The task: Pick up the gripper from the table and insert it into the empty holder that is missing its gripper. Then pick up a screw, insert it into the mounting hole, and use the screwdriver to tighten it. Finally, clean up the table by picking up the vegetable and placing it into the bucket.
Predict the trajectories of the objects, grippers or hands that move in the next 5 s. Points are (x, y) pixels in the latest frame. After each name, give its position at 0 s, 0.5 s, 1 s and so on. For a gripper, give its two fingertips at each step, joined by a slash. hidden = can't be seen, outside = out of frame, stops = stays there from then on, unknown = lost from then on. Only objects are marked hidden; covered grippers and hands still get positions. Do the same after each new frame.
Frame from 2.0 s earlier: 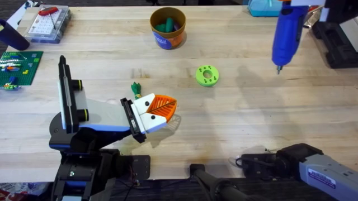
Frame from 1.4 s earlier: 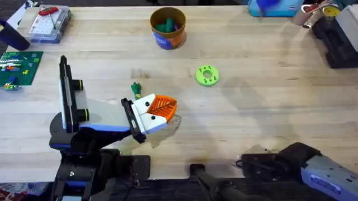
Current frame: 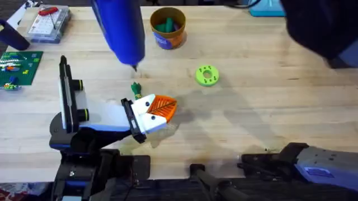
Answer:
blue electric screwdriver: (117, 20) (118, 29) (119, 38) (117, 41) (114, 42) (115, 46) (118, 50) (119, 52) (119, 52) stops
robot's right gripper: outside (101, 0)/outside (101, 25)/(101, 23) (94, 45)/(94, 44) (95, 49)/(95, 47) (101, 50)/(101, 48) (107, 56)/(106, 54) (109, 59)/(108, 57) (109, 59)/(108, 57) (107, 61)/(107, 59) (107, 62)/(107, 60)

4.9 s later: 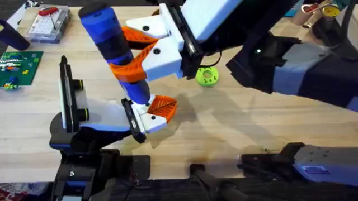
blue electric screwdriver: (117, 55) (117, 55) (114, 50) (119, 52) (120, 54) (121, 56) (122, 56) (123, 58) stops
robot's right gripper: (107, 62)/(107, 60) (107, 61)/(106, 60) (103, 57)/(103, 55) (108, 60)/(107, 58) (109, 62)/(109, 61) (111, 63)/(111, 61) (112, 64)/(111, 62) (113, 66)/(113, 65) (114, 68)/(113, 66) stops

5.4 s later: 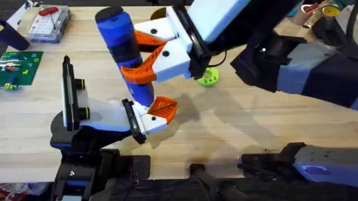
blue electric screwdriver: (127, 57) (128, 59) (130, 64) (130, 64) (128, 61) (122, 55) (124, 58) (114, 46) (102, 31) (103, 27) (104, 24)
robot's left gripper: (178, 104)/(178, 104) (178, 105)/(178, 105) (178, 105)/(178, 105) (178, 105)/(178, 105) (178, 106)/(178, 106) (178, 106)/(178, 106) (178, 106)/(178, 106) (177, 103)/(177, 103) (174, 94)/(174, 94) stops
robot's right gripper: (119, 67)/(118, 66) (120, 70)/(120, 69) (124, 79)/(123, 77) (123, 78)/(123, 76) (120, 73)/(120, 72) (115, 65)/(115, 64) (116, 70)/(115, 69) (103, 53)/(103, 52) (73, 16)/(72, 15) stops

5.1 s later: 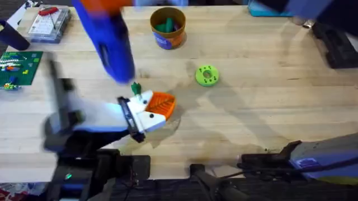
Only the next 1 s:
blue electric screwdriver: (104, 23) (148, 21) (191, 25)

